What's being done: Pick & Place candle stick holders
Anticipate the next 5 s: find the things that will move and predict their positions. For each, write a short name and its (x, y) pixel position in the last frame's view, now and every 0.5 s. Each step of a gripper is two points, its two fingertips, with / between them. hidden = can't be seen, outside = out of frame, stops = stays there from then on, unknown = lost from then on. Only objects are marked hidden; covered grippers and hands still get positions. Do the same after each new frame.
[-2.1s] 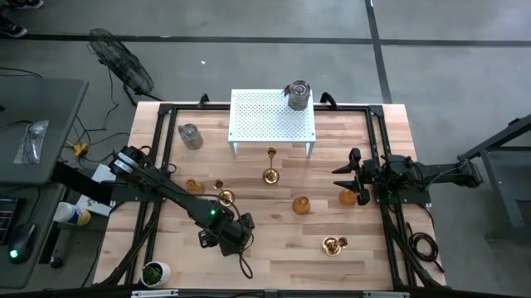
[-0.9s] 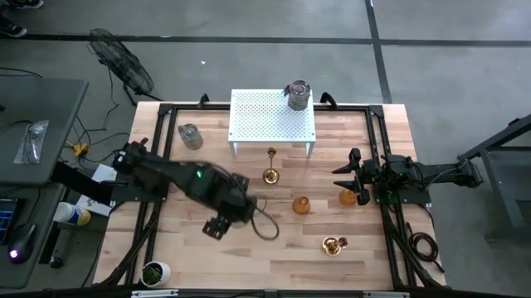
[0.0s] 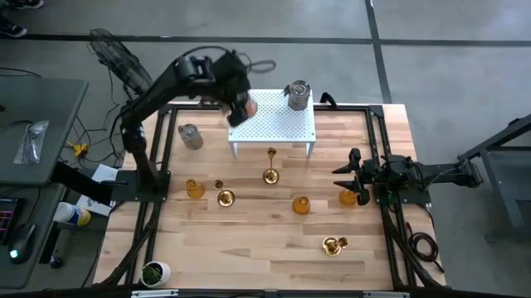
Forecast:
silver metal cup: (241, 107) (256, 93) (264, 93) (266, 93) (265, 95) (265, 96) (267, 97) (268, 97) stops
robot's left gripper: (235, 92)/(245, 111) (251, 80)/(261, 96) (258, 84)/(269, 98) (256, 85)/(269, 97) (255, 90)/(270, 100) (254, 91)/(270, 99) (256, 93)/(272, 101) (258, 92)/(274, 100) (259, 90)/(275, 99) (261, 88)/(277, 98) (262, 86)/(277, 98)

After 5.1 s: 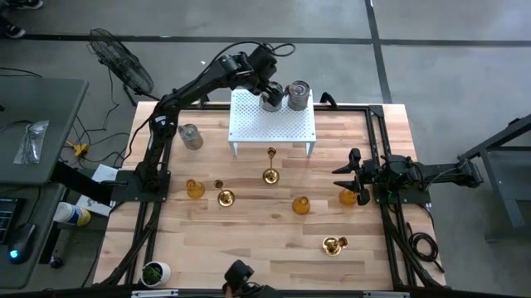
robot's left gripper: (262, 85)/(277, 97) (255, 78)/(271, 90) (245, 87)/(253, 94) (250, 96)/(250, 97) (256, 103)/(256, 103) (263, 99)/(263, 99) (262, 96)/(262, 96) (233, 97)/(233, 97) (212, 102)/(212, 102) (200, 126)/(200, 126) (193, 133)/(200, 136)

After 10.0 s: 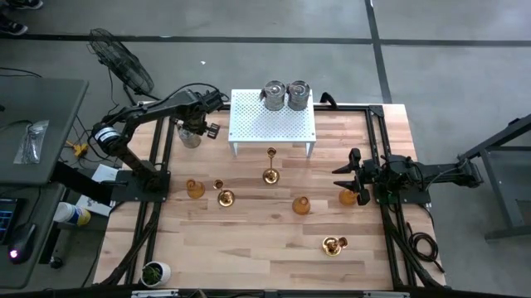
silver metal cup: (189, 136) (191, 133) (188, 135) (185, 147) (182, 160) (181, 166) stops
robot's left gripper: (194, 137)/(196, 138) (196, 139)/(196, 139) (199, 144)/(199, 144) (201, 138)/(201, 138) (194, 135)/(194, 135) (183, 154)/(183, 154) (182, 153)/(183, 161) (179, 152)/(179, 170) (178, 153)/(180, 171) (185, 150)/(186, 168) (182, 152)/(181, 169)

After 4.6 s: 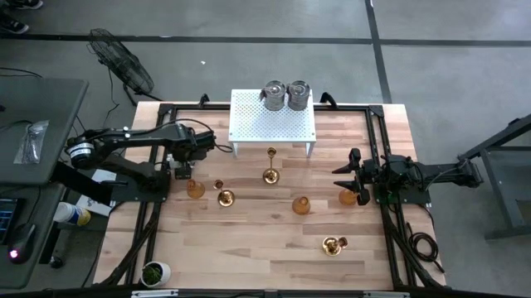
silver metal cup: (179, 164) (178, 164) (179, 164) (181, 163) (183, 162) (186, 162) (187, 162) (188, 159) (193, 149) (198, 130) (205, 103)
robot's left gripper: (183, 152)/(183, 169) (182, 152)/(181, 170) (183, 154)/(181, 172) (186, 156)/(184, 172) (187, 154)/(186, 170) (190, 152)/(190, 168) (189, 152)/(189, 168) (189, 150)/(190, 166) (193, 141)/(195, 158) (194, 127)/(198, 144) (196, 97)/(206, 113)

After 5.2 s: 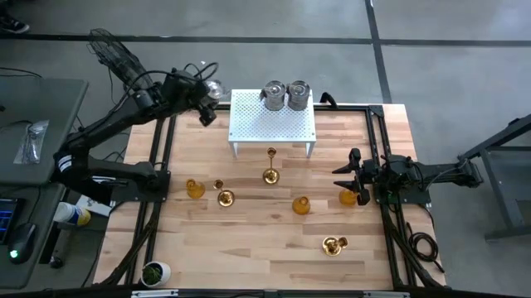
silver metal cup: (214, 91) (236, 84) (248, 99) stops
robot's left gripper: (204, 86)/(216, 102) (229, 78)/(241, 92) (242, 92)/(251, 105) (238, 88)/(246, 100) (243, 91)/(250, 103) (243, 88)/(251, 101) (241, 88)/(250, 101) (241, 87)/(251, 102) (239, 85)/(248, 101) (227, 82)/(237, 99) (218, 94)/(227, 110)

